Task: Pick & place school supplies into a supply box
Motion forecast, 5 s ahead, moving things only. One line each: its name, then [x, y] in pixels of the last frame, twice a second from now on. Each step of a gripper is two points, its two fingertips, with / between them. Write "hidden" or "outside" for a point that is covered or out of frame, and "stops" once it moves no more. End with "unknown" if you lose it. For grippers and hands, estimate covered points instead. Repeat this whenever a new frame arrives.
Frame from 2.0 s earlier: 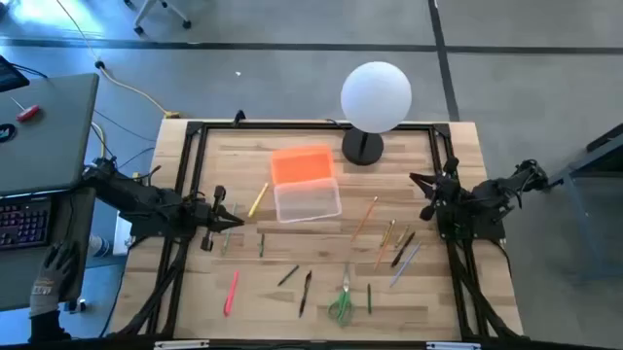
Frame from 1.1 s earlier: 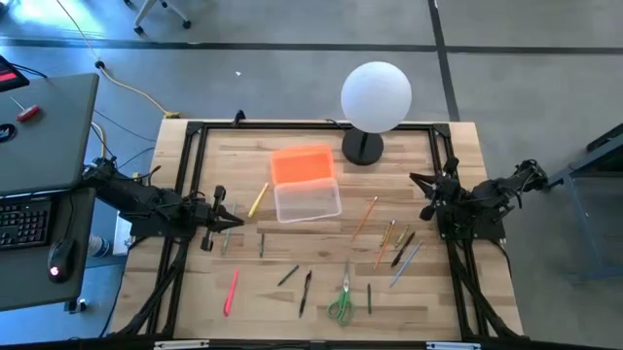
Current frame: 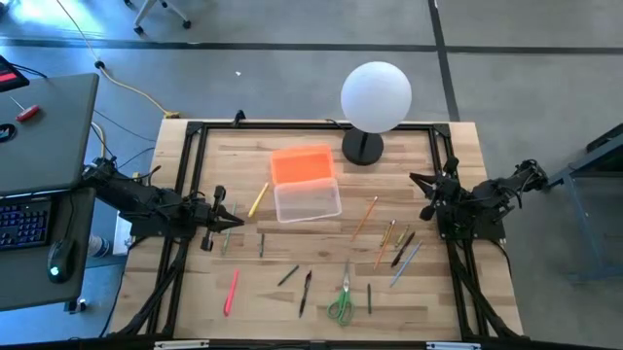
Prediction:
robot's left gripper: [245, 223]/[244, 227] [245, 223]/[244, 227] [245, 223]/[244, 227] [245, 223]/[244, 227] [245, 223]/[244, 227] [245, 223]/[244, 227] [244, 221]/[244, 224] [245, 211]/[245, 214] [244, 202]/[244, 205] [243, 194]/[244, 198] [236, 177]/[241, 187]
robot's right gripper: [409, 176]/[409, 176] [409, 176]/[409, 176] [409, 176]/[409, 176] [409, 176]/[409, 176] [409, 176]/[409, 176] [409, 176]/[409, 176] [409, 176]/[409, 176] [409, 176]/[409, 176] [411, 173]/[411, 173] [420, 169]/[420, 169] [420, 164]/[420, 164]

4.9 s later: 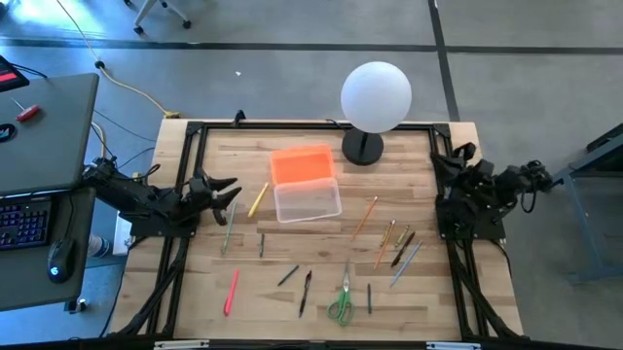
yellow pen: [258, 199] [258, 199] [258, 199] [258, 199] [258, 199] [261, 199] [269, 195] hidden [309, 201] stops
robot's left gripper: [237, 178]/[242, 188] [234, 169]/[240, 178] [246, 183]/[253, 191] [259, 190]/[266, 197] [258, 192]/[266, 198] [263, 194]/[264, 195] [270, 183]/[272, 185] [293, 186]/[294, 188] [313, 199]/[315, 202] [314, 197]/[317, 204] [316, 192]/[319, 200]
robot's right gripper: [426, 157]/[426, 157] [394, 150]/[394, 150] [370, 142]/[372, 139] [370, 135]/[376, 128] [369, 136]/[376, 129] [369, 136]/[376, 130] [368, 139]/[374, 132] [361, 151]/[367, 144] [360, 155]/[365, 148] [358, 164]/[363, 156] [356, 197]/[357, 189]

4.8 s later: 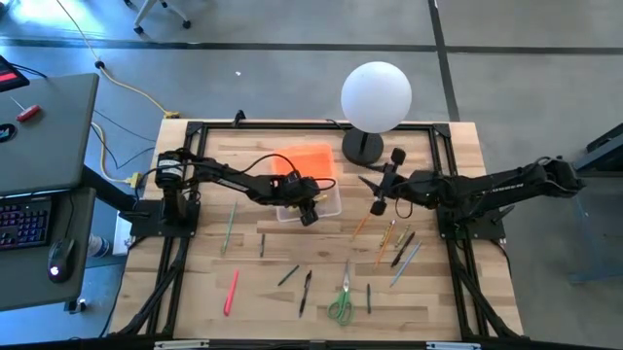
orange pencil: [364, 219] [364, 219] [364, 219] [366, 223] [365, 226] [361, 225] [352, 218] [327, 207] [306, 199] [303, 194] [303, 192]
robot's left gripper: [314, 194]/[317, 202] [314, 187]/[315, 195] [292, 164]/[294, 173] [271, 151]/[275, 160] [263, 154]/[267, 163] stops
robot's right gripper: [358, 177]/[360, 169] [356, 210]/[356, 202] [358, 231]/[355, 224] [361, 233]/[358, 227] [358, 234]/[356, 230] [352, 227]/[352, 227] [343, 221]/[343, 221] [323, 205]/[323, 205] [292, 211]/[292, 211] [292, 194]/[292, 194] [292, 197]/[292, 196]

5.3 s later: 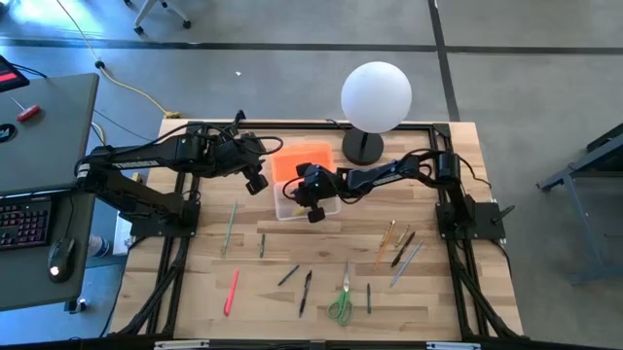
robot's left gripper: [260, 152]/[265, 160] [239, 154]/[246, 161] [235, 174]/[241, 181] [229, 193]/[235, 198] [240, 208]/[245, 212] [240, 217]/[246, 222] [241, 212]/[246, 217] [230, 213]/[236, 218] stops
robot's right gripper: [292, 198]/[292, 196] [293, 187]/[292, 184] [300, 188]/[300, 185] [309, 179]/[309, 176] [311, 177]/[311, 176] [312, 177]/[312, 176] [313, 178]/[313, 176] stops

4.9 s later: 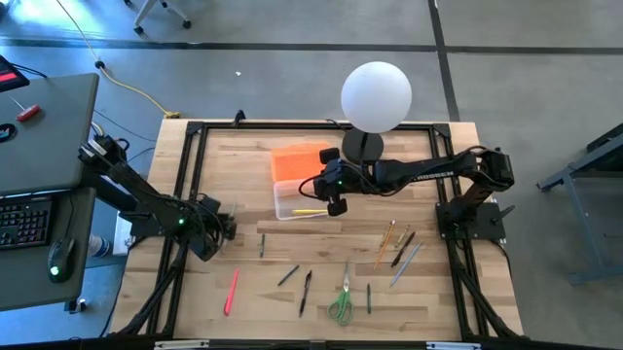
light green pen: [229, 227] [234, 227] [238, 227] [244, 227] [248, 226] [249, 225] [250, 225] [250, 224] [249, 223] [248, 221] [264, 208]
robot's left gripper: [228, 214]/[234, 217] [233, 215]/[238, 218] [236, 216]/[241, 219] [242, 218]/[248, 221] [247, 208]/[254, 210] [250, 209]/[256, 212] [252, 210]/[258, 213] [250, 209]/[257, 213] [249, 209]/[254, 212] [251, 208]/[253, 209] [261, 202]/[261, 202]
robot's right gripper: [314, 182]/[314, 180] [314, 182]/[314, 180] [314, 181]/[314, 180] [314, 181]/[313, 180] [313, 181]/[313, 180] [312, 181]/[312, 180] [310, 181]/[310, 180] [309, 185]/[309, 184] [309, 184]/[309, 183] [310, 191]/[310, 190] [328, 220]/[328, 219]

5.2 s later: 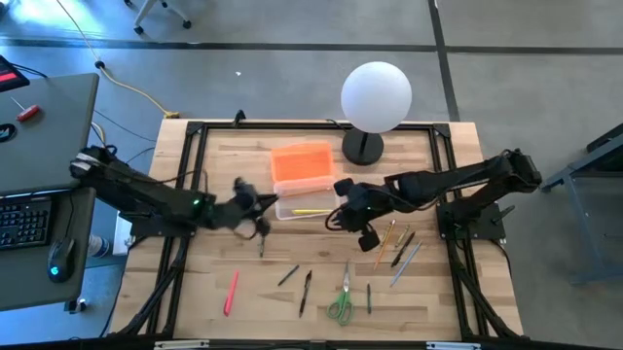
light green pen: [274, 199] [307, 199] [306, 207] stops
yellow-orange pencil: [385, 245] [385, 245] [385, 245] [385, 245] [385, 245] [385, 245] [385, 245] [385, 245] [385, 245] [389, 248] [397, 252]
robot's left gripper: [280, 195]/[280, 196] [319, 200]/[320, 201] [323, 194]/[324, 198] [336, 178]/[338, 185] [340, 167]/[343, 173] [334, 167]/[336, 173] [328, 169]/[331, 175] stops
robot's right gripper: [335, 224]/[334, 223] [353, 223]/[353, 223] [360, 218]/[359, 217] [368, 234]/[367, 233] [376, 253]/[375, 252] [361, 244]/[360, 242] [358, 249]/[357, 247] [372, 253]/[367, 245] [380, 243]/[377, 236] [381, 242]/[378, 235] [373, 236]/[370, 230]

